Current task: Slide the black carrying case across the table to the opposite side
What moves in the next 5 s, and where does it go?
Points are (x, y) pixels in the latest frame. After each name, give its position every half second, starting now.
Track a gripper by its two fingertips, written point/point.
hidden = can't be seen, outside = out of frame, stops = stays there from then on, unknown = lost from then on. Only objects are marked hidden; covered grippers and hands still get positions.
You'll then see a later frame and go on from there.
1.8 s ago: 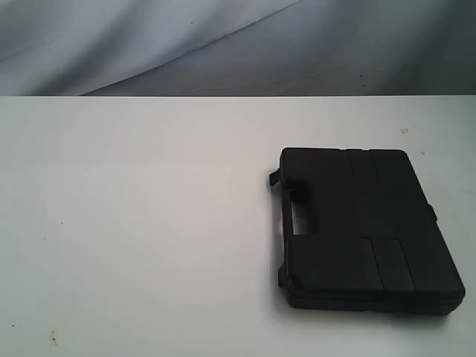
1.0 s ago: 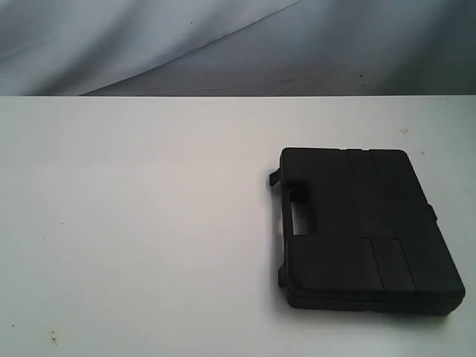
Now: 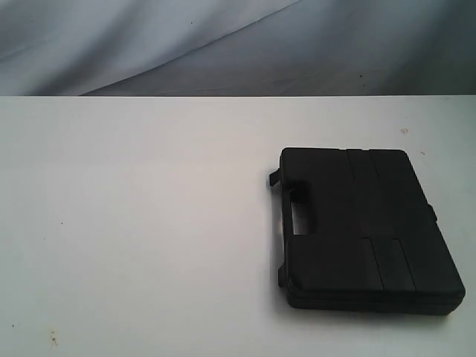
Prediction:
robot's right gripper: outside (446, 109)/(446, 109) (306, 130)/(306, 130) (280, 161)/(280, 161) (294, 171)/(294, 171) (282, 169)/(282, 169) (279, 172)/(279, 172) (267, 175)/(290, 175) (268, 187)/(292, 189) (272, 209)/(295, 209) (275, 216)/(295, 216)

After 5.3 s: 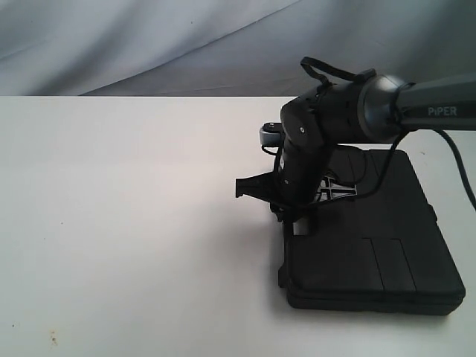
black carrying case: (365, 226) (330, 222) (290, 219) (280, 218) stops
robot's right gripper: (278, 217)/(289, 218) (261, 218)/(273, 219) (203, 213)/(214, 214) (202, 212)/(213, 213) (193, 216)/(215, 219) (194, 201)/(217, 204) (197, 164)/(223, 168) (206, 147)/(230, 151) (286, 148)/(296, 151) (448, 139)/(454, 142) outside

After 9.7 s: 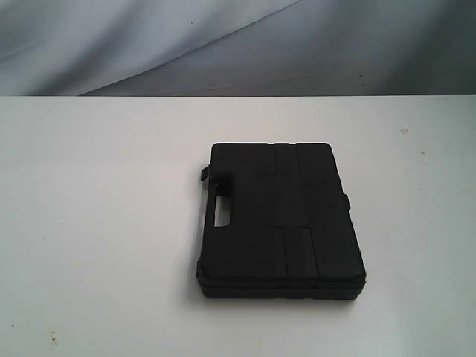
robot's left gripper: outside outside outside outside (9, 229)/(9, 229) (126, 223)/(126, 223) (181, 188)/(181, 188) (197, 194)/(197, 194) (215, 191)/(215, 191) (204, 189)/(225, 191) (204, 212)/(225, 214)

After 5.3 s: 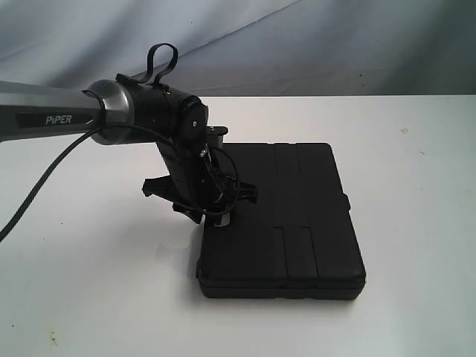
black carrying case: (280, 218) (270, 222) (260, 226) (228, 228) (182, 229) (149, 228) (136, 223) (128, 222) stops
robot's left gripper: (204, 219)/(224, 221) (209, 220)/(220, 221) (208, 221)/(219, 221) (153, 231)/(164, 231) (110, 233)/(120, 233) (87, 229)/(97, 229) (73, 229)/(84, 228) (66, 230)/(77, 229) (67, 229)/(77, 228) (53, 221)/(89, 220) (37, 195)/(77, 192)

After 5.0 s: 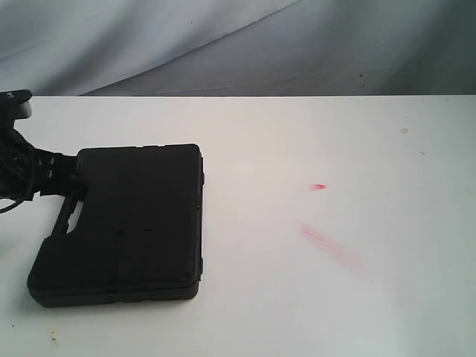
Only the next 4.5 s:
robot's left gripper: (37, 195)/(77, 192) outside/(26, 178) outside outside outside outside outside outside outside outside

